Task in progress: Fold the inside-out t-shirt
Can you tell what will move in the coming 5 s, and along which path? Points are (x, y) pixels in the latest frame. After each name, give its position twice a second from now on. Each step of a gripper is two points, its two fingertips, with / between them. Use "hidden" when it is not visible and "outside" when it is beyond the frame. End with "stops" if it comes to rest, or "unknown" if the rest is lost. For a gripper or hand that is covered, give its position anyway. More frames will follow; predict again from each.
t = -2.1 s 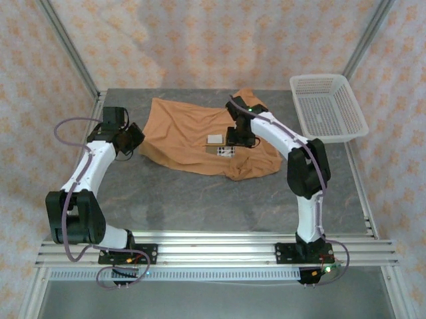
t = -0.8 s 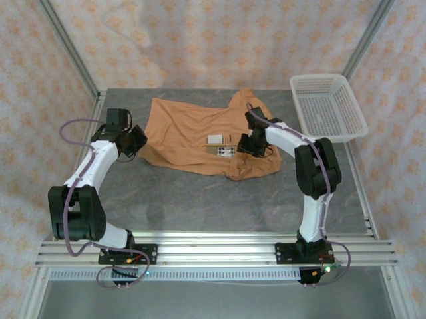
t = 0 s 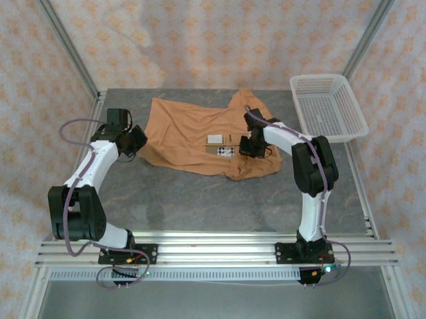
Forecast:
orange t-shirt: (210, 138) (199, 116) (196, 116) (207, 147) (218, 178) (225, 197) stops
robot's left gripper: (143, 141)/(143, 141) (131, 113)/(131, 113) (79, 72)/(80, 71) (83, 66)/(83, 65) (162, 133)/(162, 133) (160, 137)/(168, 132) (164, 159)/(168, 156) (164, 162)/(169, 157) (163, 165)/(168, 161) (165, 164)/(167, 163) (165, 161)/(166, 161)
robot's right gripper: (244, 155)/(245, 155) (264, 103)/(264, 103) (335, 59)/(335, 59) (363, 65)/(363, 65) (295, 112)/(295, 112) (293, 129)/(293, 129) (290, 129)/(290, 129) stops

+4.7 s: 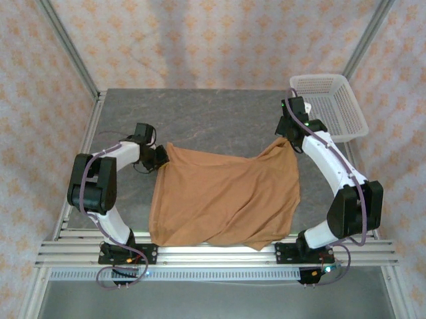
orange t-shirt: (225, 197) (225, 192) (204, 123) (205, 104) (208, 126) (210, 156) (212, 156) (213, 156) (213, 141) (215, 138) (215, 138)
robot's left gripper: (166, 163)/(167, 162) (163, 153)/(164, 152) (104, 55)/(104, 55) (67, 59)/(67, 59) (73, 59)/(73, 59) (136, 97)/(136, 97) (134, 104)/(145, 95) (165, 151)/(176, 143) (162, 138)/(171, 130) (152, 136)/(161, 128) (135, 169)/(141, 161)
robot's right gripper: (290, 128)/(290, 128) (290, 121)/(290, 121) (317, 62)/(317, 62) (387, 54)/(387, 54) (385, 45)/(385, 45) (280, 60)/(280, 60) (258, 83)/(275, 88) (258, 148)/(268, 152) (263, 121)/(273, 126) (270, 126)/(283, 131) (274, 153)/(285, 158)

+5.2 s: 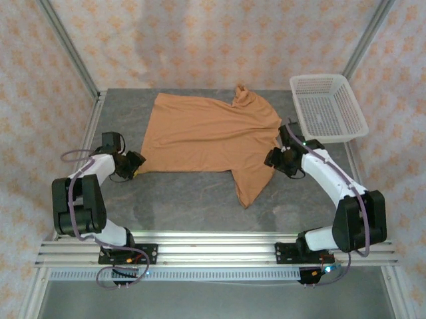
orange t-shirt: (216, 138) (216, 138) (216, 138) (215, 142) (213, 153) (212, 160) (210, 156) stops
robot's left gripper: (137, 171)/(143, 163) (140, 169)/(146, 160) (142, 168)/(143, 166) (138, 168)/(138, 168) (125, 172)/(126, 172) (132, 183)/(132, 183) (134, 172)/(134, 171) (126, 169)/(137, 160) (151, 158)/(162, 152) (153, 161)/(163, 155) (153, 162)/(163, 156)
robot's right gripper: (270, 163)/(281, 168) (260, 187)/(271, 191) (246, 195)/(256, 200) (259, 196)/(259, 196) (283, 194)/(283, 194) (281, 198)/(281, 198) (264, 160)/(264, 160) (256, 141)/(266, 143) (254, 159)/(260, 160) (250, 161)/(259, 164) (253, 163)/(253, 163)

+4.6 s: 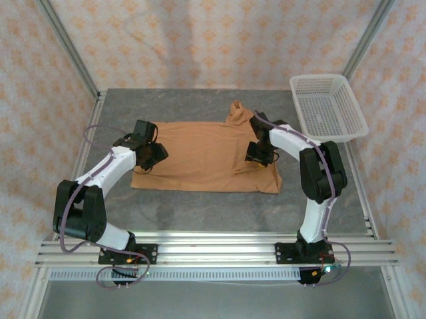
robot's right gripper: (250, 161)/(259, 164) (249, 159)/(249, 159) (234, 137)/(241, 140) (241, 150)/(251, 152) (243, 158)/(249, 158) (246, 156)/(246, 156) (243, 141)/(245, 141) (241, 145)/(246, 144) (243, 151)/(243, 151) (237, 138)/(237, 138) (223, 134)/(235, 134)

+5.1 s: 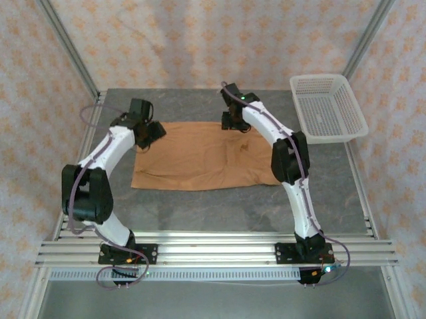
orange t-shirt: (209, 152) (209, 152) (209, 152) (209, 148) (210, 145) (208, 154) (207, 162) (207, 163) (207, 163) (208, 160) (211, 152)
robot's left gripper: (149, 141)/(161, 134) (143, 127)/(154, 121) (143, 122)/(154, 116) (148, 119)/(148, 119) (146, 113)/(146, 112) (141, 128)/(141, 128) (145, 156)/(145, 156) (142, 162)/(148, 158) (139, 163)/(148, 157) (144, 163)/(145, 162) (143, 154)/(143, 153)
robot's right gripper: (227, 127)/(239, 128) (243, 99)/(252, 103) (235, 103)/(241, 107) (241, 102)/(241, 102) (244, 83)/(244, 83) (250, 117)/(250, 117) (251, 156)/(256, 158) (251, 148)/(262, 152) (238, 163)/(250, 164) (239, 163)/(251, 163) (247, 155)/(247, 155)

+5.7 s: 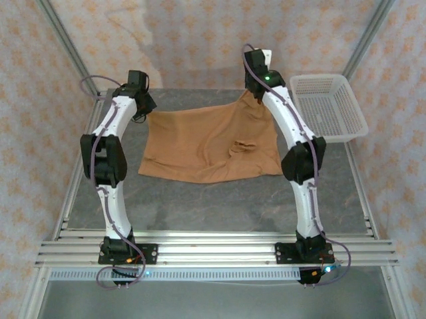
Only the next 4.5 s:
orange t-shirt: (214, 142) (216, 143) (215, 148) (214, 152) (213, 155) (212, 156) stops
robot's left gripper: (144, 110)/(145, 110) (149, 112)/(149, 112) (146, 128)/(147, 128) (145, 131)/(145, 131) (145, 148)/(145, 148) (141, 135)/(150, 131) (160, 146)/(166, 142) (155, 146)/(162, 141) (151, 138)/(159, 134) (152, 139)/(159, 134)
robot's right gripper: (262, 77)/(262, 77) (253, 87)/(253, 87) (256, 117)/(256, 117) (260, 131)/(261, 131) (263, 161)/(264, 161) (254, 141)/(263, 143) (250, 151)/(257, 155) (261, 150)/(280, 156) (265, 150)/(281, 152) (267, 151)/(269, 152)

